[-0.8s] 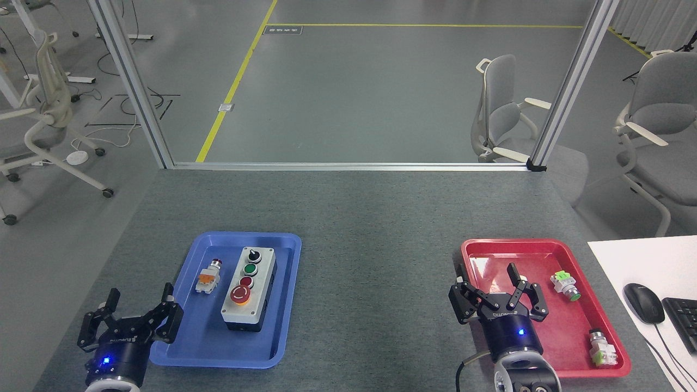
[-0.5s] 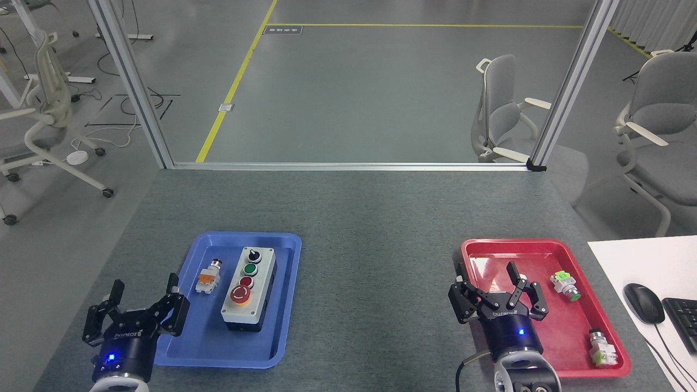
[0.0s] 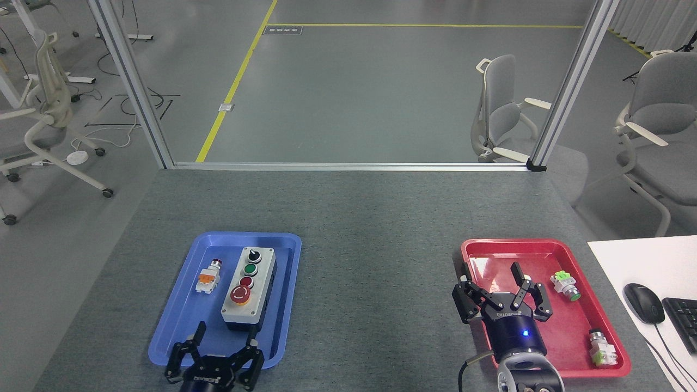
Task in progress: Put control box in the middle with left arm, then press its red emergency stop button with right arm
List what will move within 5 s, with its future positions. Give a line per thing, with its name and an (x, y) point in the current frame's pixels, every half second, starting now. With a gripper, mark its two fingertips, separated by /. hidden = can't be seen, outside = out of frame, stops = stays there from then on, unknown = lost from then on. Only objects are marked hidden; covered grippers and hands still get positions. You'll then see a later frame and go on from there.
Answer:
grey control box with buttons: (249, 289) (249, 289) (249, 289) (249, 288) (249, 287) (251, 270) (301, 253) (379, 276) (399, 294) (397, 301) (395, 307)
robot's left gripper: (204, 322)/(250, 325) (231, 313)/(274, 315) (210, 311)/(253, 312) (215, 303)/(258, 303) (222, 298)/(261, 297) (246, 287)/(246, 287) (292, 251)/(292, 251) (372, 282)/(372, 282) (391, 298)/(393, 298) (374, 296)/(409, 316) (361, 302)/(398, 325)

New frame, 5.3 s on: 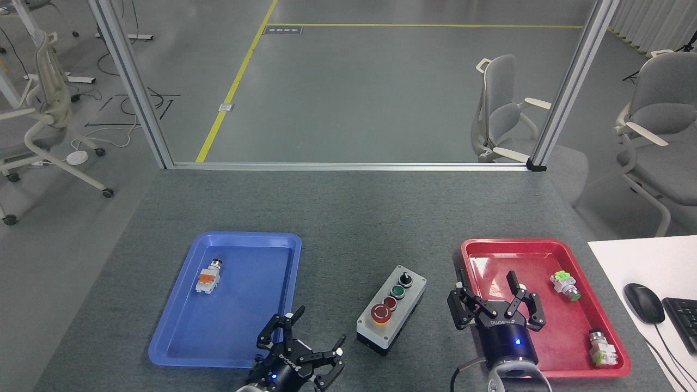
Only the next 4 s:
robot's left gripper: (300, 307)/(338, 331) (164, 261)/(210, 268) (142, 255)/(183, 246) (140, 253)/(183, 245) (136, 249)/(179, 241) (140, 262)/(182, 254) (169, 278)/(209, 271) (169, 278)/(210, 271) unknown
robot's right gripper: (505, 270)/(460, 270) (478, 267)/(448, 269) (407, 276)/(407, 276) (373, 292)/(373, 292) (370, 306)/(370, 306) (380, 286)/(380, 286) (466, 271)/(422, 277) (529, 281)/(482, 282) unknown

